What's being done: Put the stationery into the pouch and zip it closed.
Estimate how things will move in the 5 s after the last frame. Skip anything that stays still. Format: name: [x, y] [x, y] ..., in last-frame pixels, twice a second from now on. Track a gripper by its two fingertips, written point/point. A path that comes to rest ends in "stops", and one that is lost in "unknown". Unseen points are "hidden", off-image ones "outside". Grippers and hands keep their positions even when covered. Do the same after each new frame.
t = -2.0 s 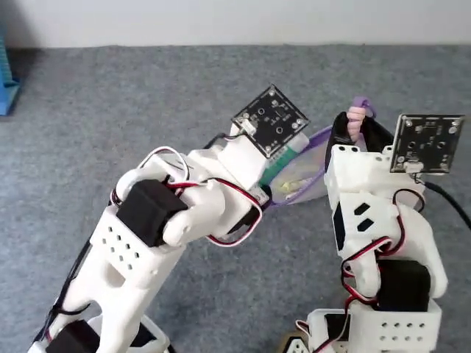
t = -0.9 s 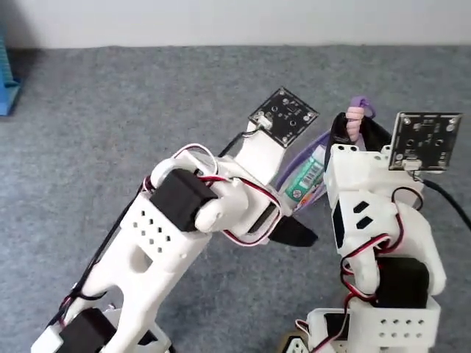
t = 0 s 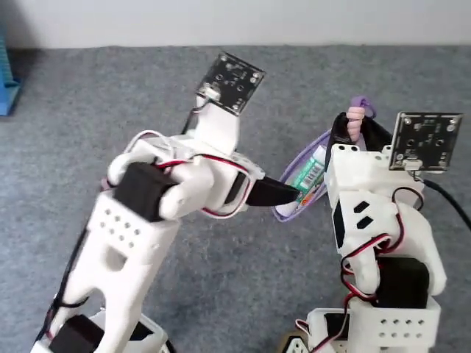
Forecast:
purple-trimmed mesh pouch: [318, 175] [319, 176] [315, 174] [303, 168] [262, 175] [252, 210] [252, 196] [239, 171] [234, 190] stops
green and white glue stick: [307, 177] [315, 177] [313, 176] [298, 176] hidden hidden hidden [230, 188] hidden hidden hidden
left gripper: [236, 143]/[300, 193] [254, 153]/[305, 204] [170, 129]/[245, 154] [118, 152]/[194, 170] [118, 160]/[193, 179] [155, 179]/[214, 197] [120, 178]/[179, 190] [180, 178]/[234, 199] [148, 190]/[205, 211] [149, 184]/[204, 213] [165, 160]/[213, 185]
right gripper: [342, 113]/[363, 116] [344, 113]/[365, 116] [343, 113]/[363, 116] [311, 82]/[331, 88] [239, 99]/[260, 100] [219, 156]/[238, 156] [233, 132]/[254, 133] [216, 101]/[236, 101] [208, 179]/[226, 173] [210, 185]/[229, 177] [213, 187]/[230, 177]

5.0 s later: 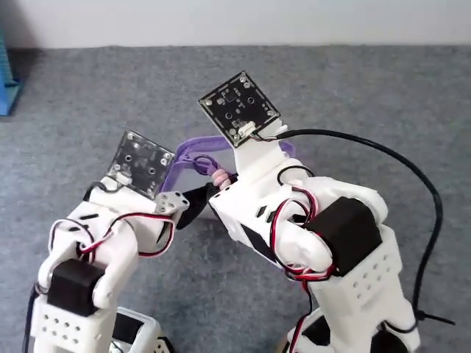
purple-trimmed mesh pouch: [235, 193] [240, 182] [236, 173] [222, 180] [205, 188] [193, 190] [169, 213] [164, 214] [157, 215] [135, 220] [132, 221]
left gripper: [166, 159]/[213, 183] [196, 168]/[211, 179] [187, 163]/[207, 171] [180, 162]/[213, 176] [192, 165]/[221, 183] [197, 165]/[206, 171] [194, 173]/[202, 180] [183, 177]/[192, 183] [170, 180]/[180, 186] [133, 185]/[148, 189] [129, 185]/[144, 188]
right gripper: [213, 187]/[230, 177] [226, 179]/[245, 171] [243, 171]/[262, 163] [235, 178]/[253, 169] [224, 185]/[242, 174] [239, 160]/[256, 149] [253, 129]/[269, 119] [254, 131]/[270, 120] [256, 133]/[272, 121] [265, 139]/[295, 131] [274, 144]/[313, 135]

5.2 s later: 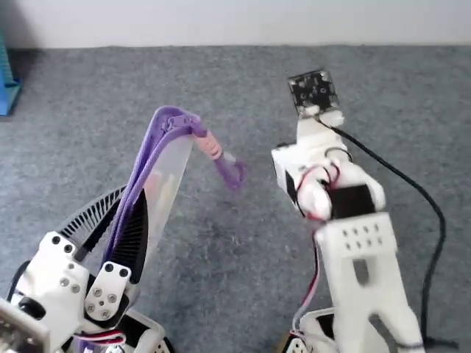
purple-trimmed mesh pouch: [132, 221] [138, 221] [135, 221] [153, 218] [175, 216] [190, 204] [151, 206] [142, 209] stops
left gripper: [129, 185]/[144, 188] [132, 185]/[148, 188] [130, 183]/[145, 187] [136, 182]/[157, 190] [144, 182]/[173, 193] [158, 176]/[189, 192] [166, 174]/[195, 188] [87, 177]/[109, 177] [45, 189]/[61, 189] [22, 201]/[34, 203] [22, 201]/[34, 203]
right gripper: [278, 146]/[320, 135] [224, 177]/[271, 154] [181, 161]/[229, 138] [177, 151]/[215, 133] [182, 142]/[208, 130] [183, 134]/[195, 126] [192, 145]/[203, 137] [179, 136]/[187, 129] [154, 141]/[167, 135] [141, 152]/[158, 145] [177, 168]/[193, 160]

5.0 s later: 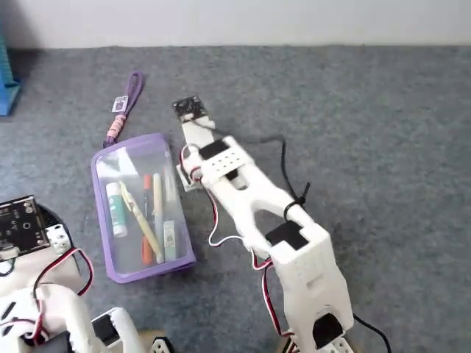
purple-trimmed mesh pouch: [142, 209] [142, 209] [142, 212] [146, 226] [152, 246] [157, 253] [162, 256] [166, 259] [166, 259] [167, 249] [167, 234]
green and white glue stick: [116, 210] [116, 210] [116, 213] [124, 221] [137, 232] [148, 240] [159, 247] [170, 254] [170, 254] [170, 248] [169, 237]
left gripper: [22, 201]/[34, 203] [22, 201]/[34, 203] [16, 215]/[32, 210] [15, 224]/[34, 216] [19, 228]/[38, 220] [22, 230]/[40, 223] [24, 232]/[41, 225] stops
right gripper: [177, 168]/[193, 160] [161, 149]/[182, 141] [154, 152]/[175, 144] [169, 168]/[188, 162] [198, 187]/[214, 186] [198, 186]/[214, 184] [191, 179]/[208, 175] [183, 173]/[202, 166] [179, 173]/[191, 167] [174, 156]/[184, 150] [169, 126]/[182, 119]

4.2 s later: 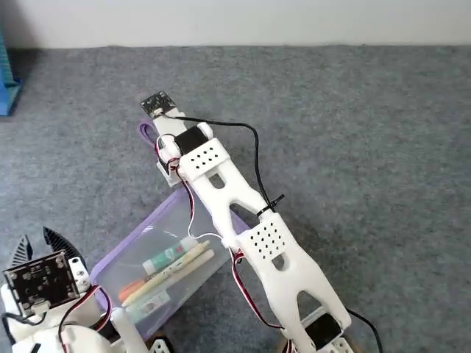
purple-trimmed mesh pouch: [166, 259] [167, 243] [167, 227] [174, 208] [202, 173] [182, 178] [190, 175] [203, 165] [215, 150] [215, 165] [214, 194]
green and white glue stick: [170, 254] [169, 244] [168, 233] [168, 224] hidden [169, 204] hidden [180, 190] [195, 169] [196, 173] hidden
left gripper: [26, 235]/[43, 227] [26, 234]/[43, 226] [26, 234]/[43, 226] [24, 235]/[49, 224] [13, 240]/[75, 215] [16, 239]/[79, 215] [69, 224]/[117, 215] [102, 209]/[140, 209] [106, 208]/[144, 210] [105, 211]/[144, 212] [106, 213]/[145, 214]
right gripper: [177, 174]/[186, 168] [172, 144]/[183, 137] [167, 114]/[180, 107] [158, 92]/[172, 85] [130, 104]/[144, 97] [129, 104]/[142, 96] [127, 97]/[140, 89] [162, 66]/[183, 56] [179, 70]/[199, 62] [172, 114]/[191, 104] [185, 150]/[204, 138]

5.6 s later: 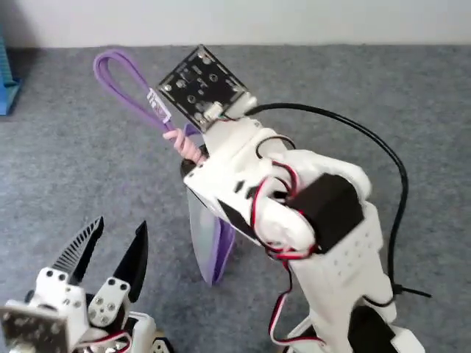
purple-trimmed mesh pouch: [210, 206] [196, 203] [194, 203] [192, 200] [194, 189] [203, 165] [200, 175] [195, 178] [194, 178] [193, 178] [188, 176]
left gripper: [102, 216]/[145, 220] [134, 211]/[186, 230] [183, 200]/[227, 229] [186, 203]/[207, 215] [181, 205]/[191, 209] [174, 215]/[186, 220] [167, 187]/[208, 198] [178, 164]/[221, 174] [185, 157]/[209, 163] [183, 159]/[201, 164] [171, 179]/[183, 182]
right gripper: [185, 161]/[203, 149] [165, 160]/[182, 149] [162, 157]/[179, 146] [165, 151]/[182, 141] [181, 129]/[198, 119] [213, 88]/[229, 80] [194, 102]/[210, 93] [185, 111]/[202, 103] [185, 111]/[202, 103] [188, 101]/[205, 93] [192, 82]/[209, 75]

